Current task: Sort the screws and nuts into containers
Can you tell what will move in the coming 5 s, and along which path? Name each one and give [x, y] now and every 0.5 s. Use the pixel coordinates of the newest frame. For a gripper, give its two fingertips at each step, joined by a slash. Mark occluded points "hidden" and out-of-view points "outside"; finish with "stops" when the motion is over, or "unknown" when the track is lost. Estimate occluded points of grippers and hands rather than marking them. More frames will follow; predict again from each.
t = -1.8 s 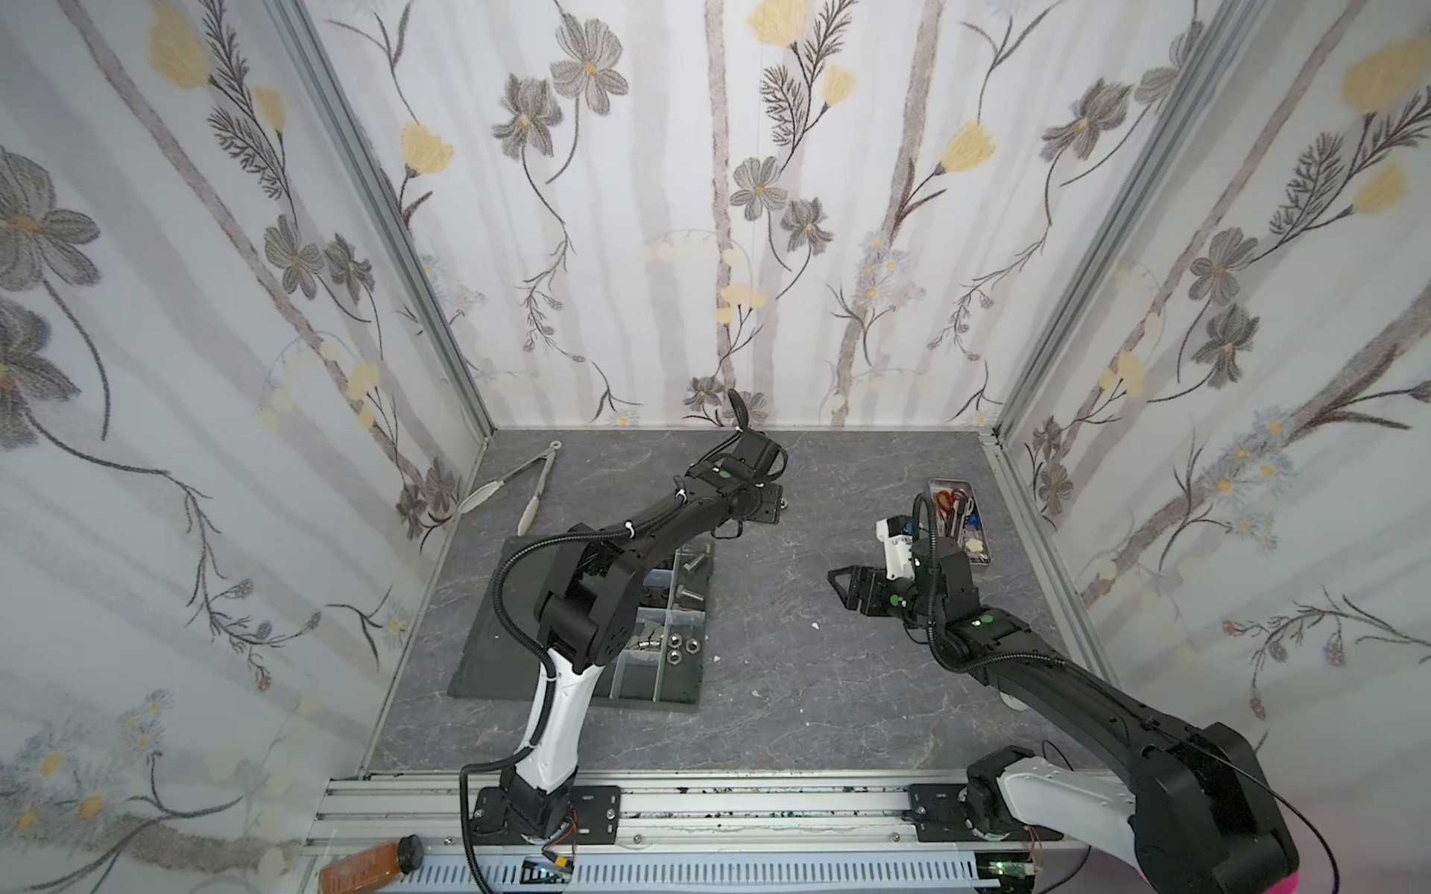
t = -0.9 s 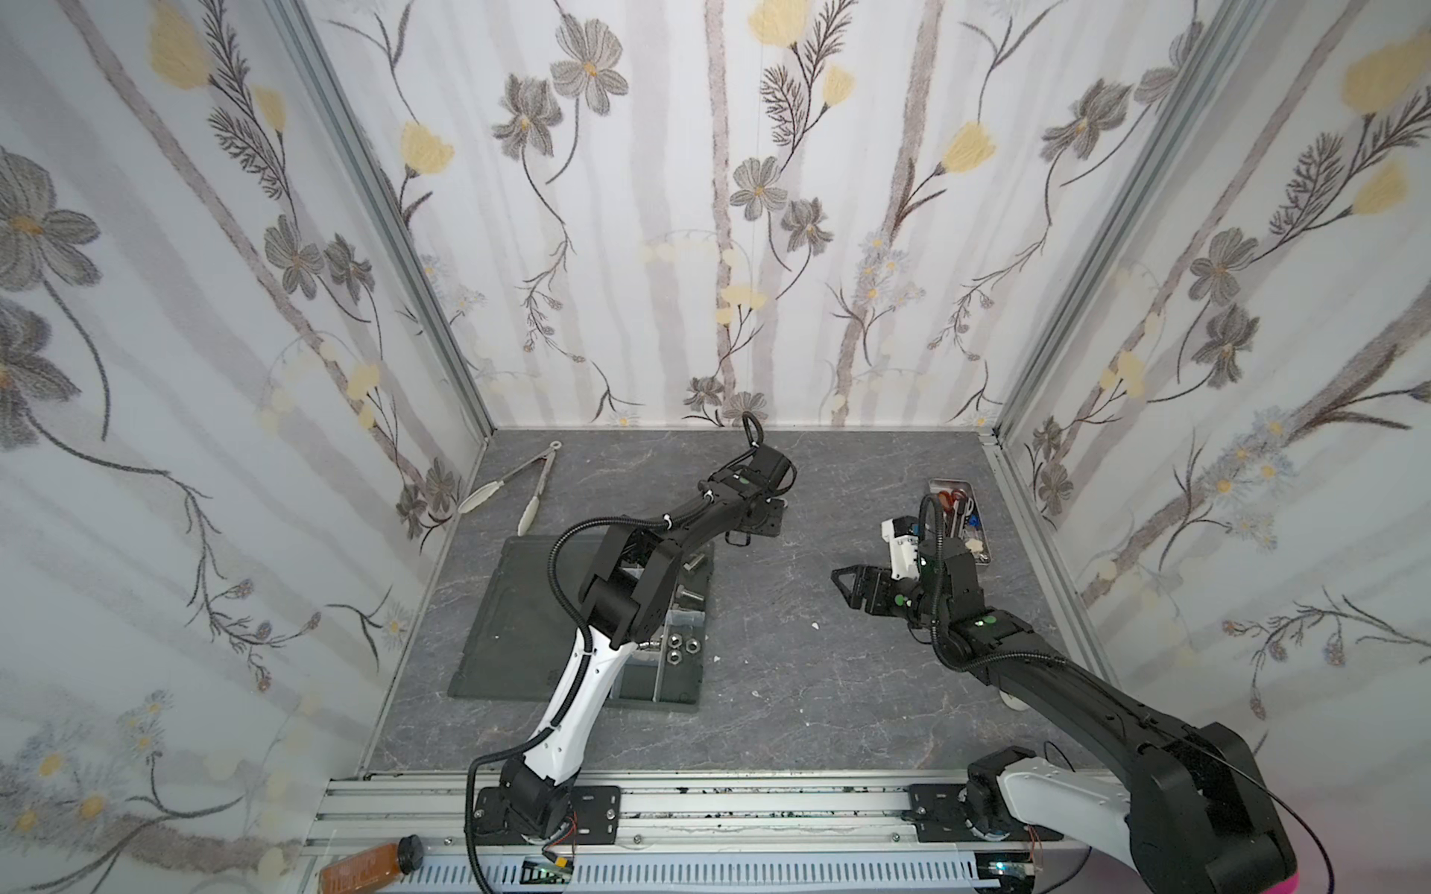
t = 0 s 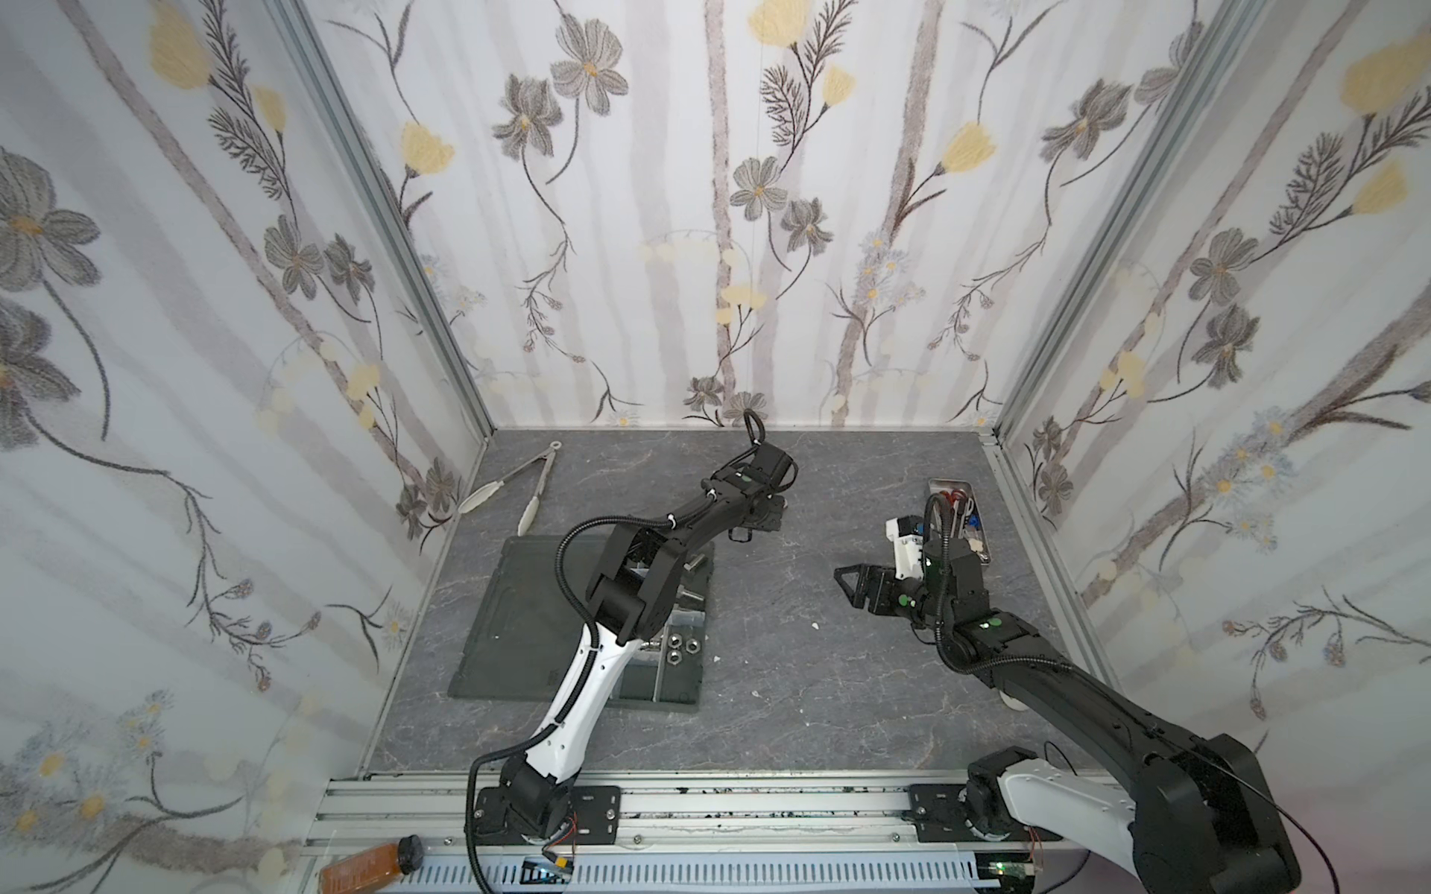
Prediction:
left gripper: [754, 521]/[767, 525] [756, 512]/[769, 516] [745, 521]/[758, 525] [715, 568]/[729, 572] [682, 617]/[695, 621] [674, 643]/[690, 647] [668, 640]/[689, 645] [663, 627]/[685, 631] stops
right gripper: [834, 572]/[854, 606] [836, 572]/[856, 608] [834, 572]/[854, 608] [821, 568]/[845, 601] [812, 561]/[838, 597] [805, 561]/[829, 594] [797, 552]/[814, 579] [789, 534]/[802, 556] [784, 517]/[793, 537] [779, 500]/[784, 518] [778, 495]/[782, 512]

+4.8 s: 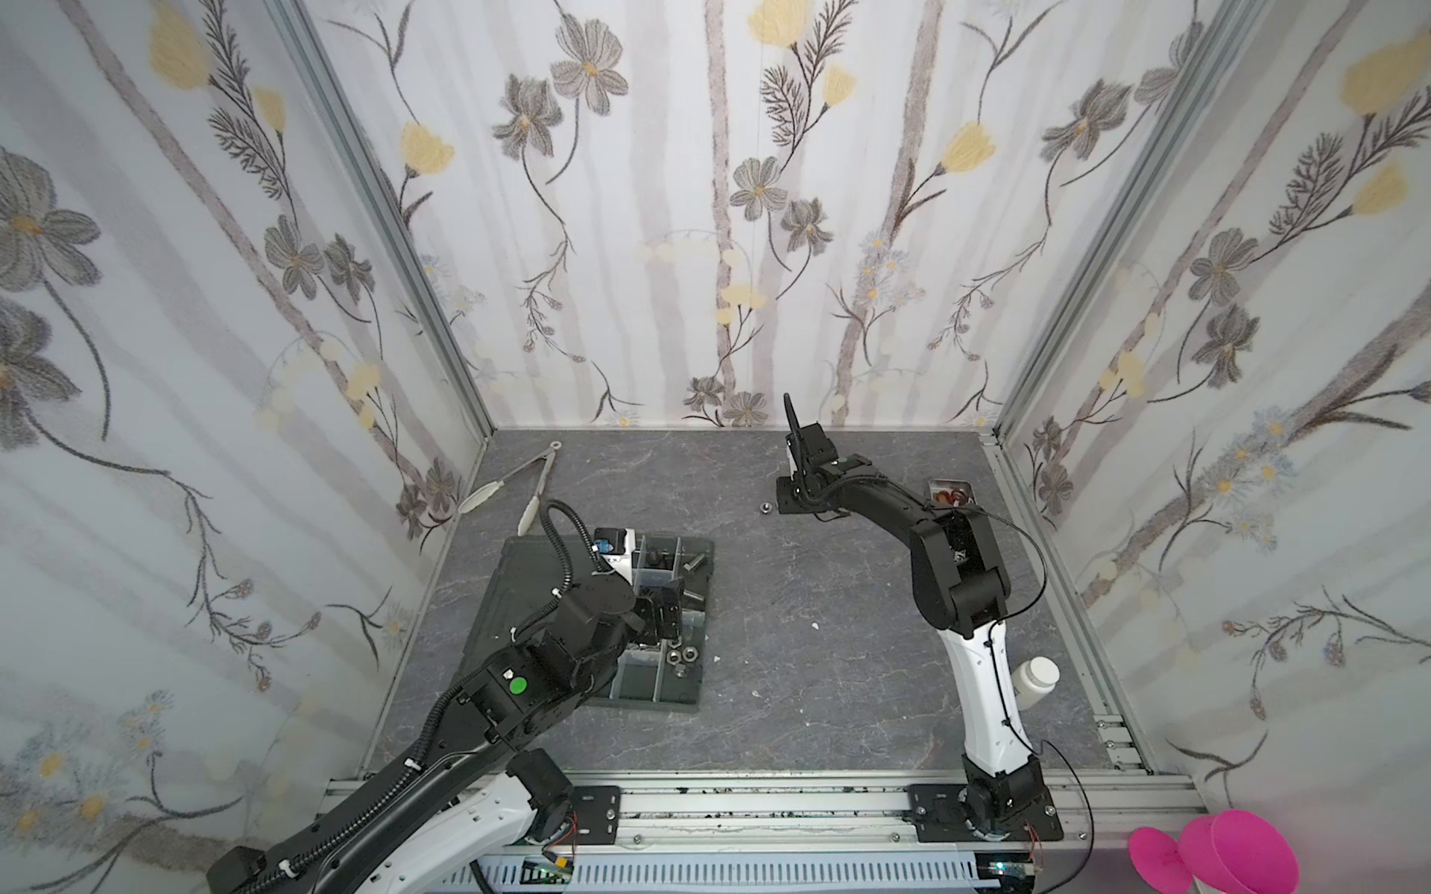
left gripper: [657, 621]/[680, 621] [656, 621]/[678, 621] [655, 621]/[677, 621] [654, 620]/[677, 620] [648, 613]/[672, 612] [640, 607]/[664, 602] [635, 603]/[660, 599] [630, 600]/[655, 596] [631, 600]/[655, 597] [651, 601]/[676, 602] [699, 577]/[723, 581]
right gripper: [778, 494]/[783, 512] [778, 497]/[781, 512] [778, 498]/[780, 512] [774, 495]/[776, 508] [761, 501]/[764, 514] [742, 535]/[747, 548] [719, 575]/[726, 588] [696, 616]/[704, 628] [680, 634]/[690, 647] [685, 625]/[700, 644] [747, 589]/[767, 614]

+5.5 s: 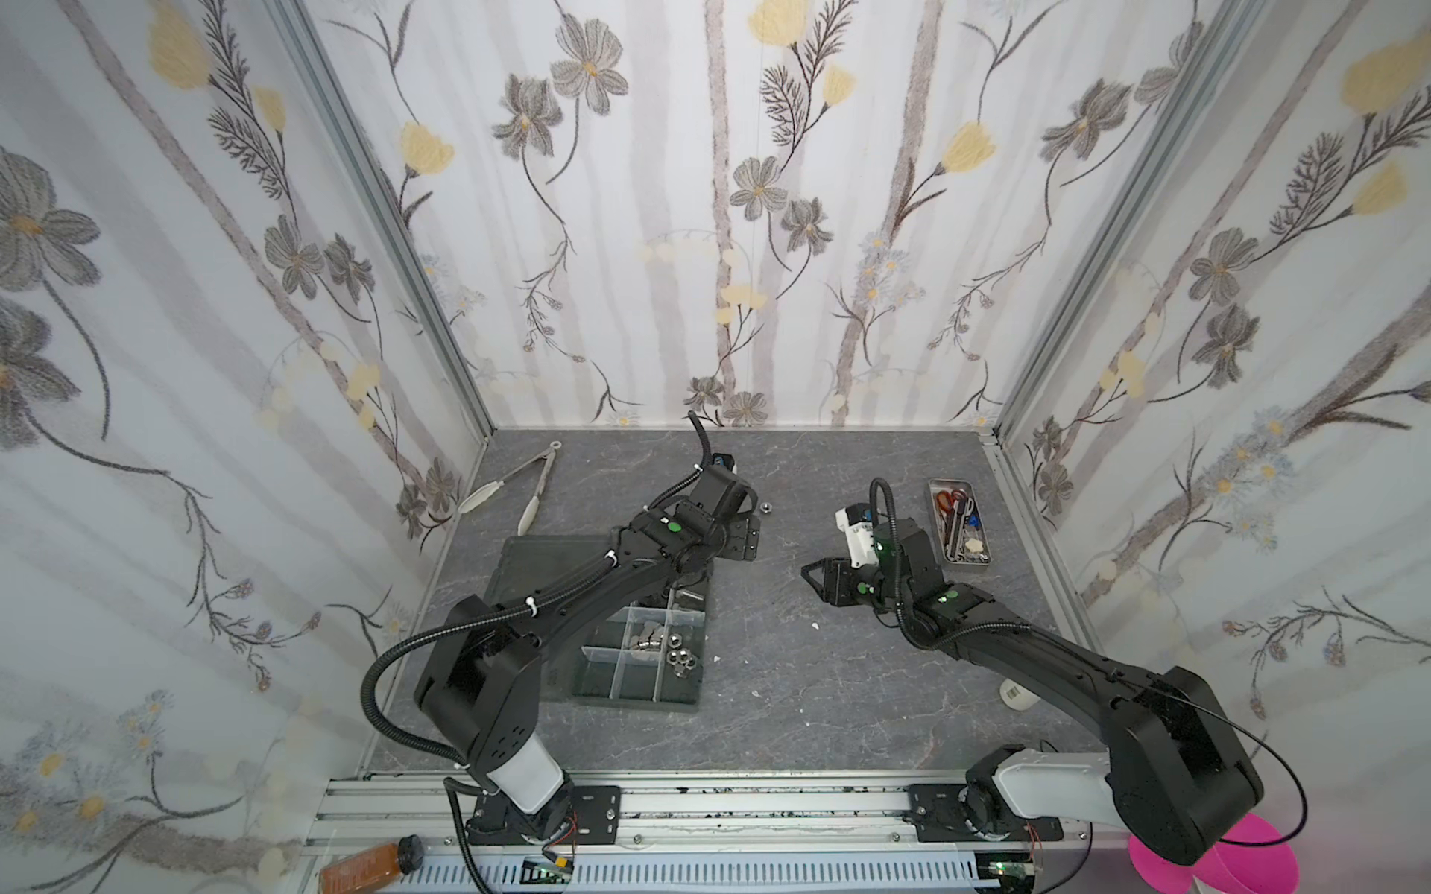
silver hex nut: [765, 507] hidden hidden hidden hidden hidden hidden hidden hidden hidden [680, 670]
left gripper: [731, 550]/[756, 554] [749, 523]/[773, 527] [757, 510]/[780, 515] [762, 511]/[777, 516] [762, 512]/[776, 516] [748, 527]/[762, 531] [730, 545]/[744, 550] [712, 564]/[726, 568] [680, 625]/[694, 629] [669, 659]/[685, 663] [674, 646]/[693, 650]
right gripper: [801, 570]/[823, 599] [826, 575]/[845, 609] [836, 578]/[856, 614] [838, 579]/[856, 615] [838, 579]/[856, 615] [832, 581]/[852, 617] [824, 584]/[847, 620] [815, 587]/[842, 623] [812, 586]/[839, 620] [813, 584]/[838, 619] [823, 578]/[844, 614]

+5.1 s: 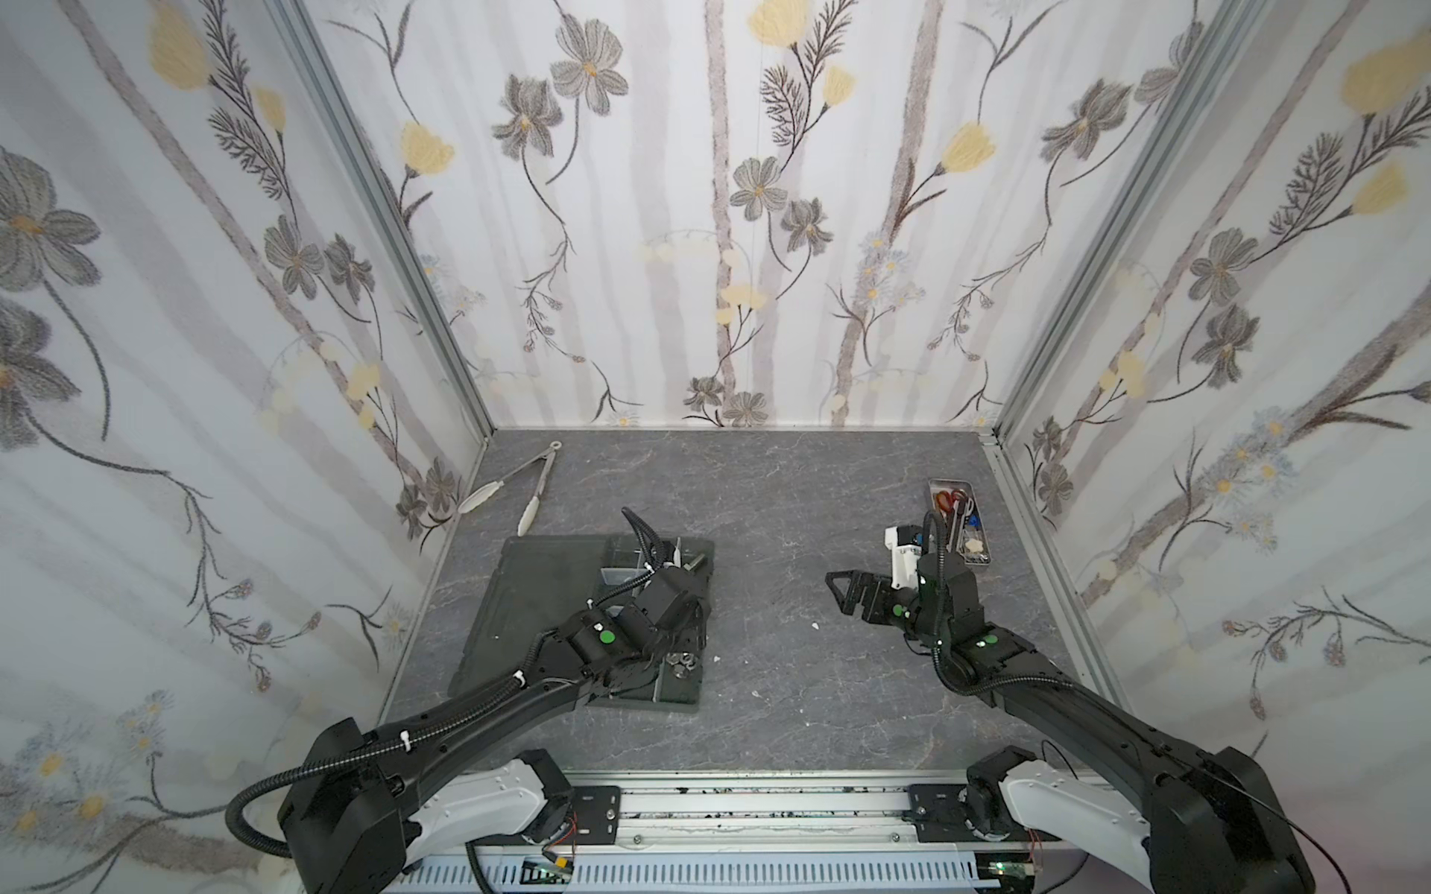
left gripper: [675, 641]/[695, 646] [642, 572]/[666, 570] [605, 556]/[638, 558] [584, 550]/[616, 549] [563, 545]/[594, 540] [552, 542]/[583, 535] stops
right gripper: [825, 577]/[845, 612] [894, 565]/[890, 610] [922, 568]/[910, 617] [934, 561]/[919, 606] [946, 555]/[927, 595] [957, 556]/[934, 595] [947, 560]/[926, 602] [936, 548]/[919, 587] stops

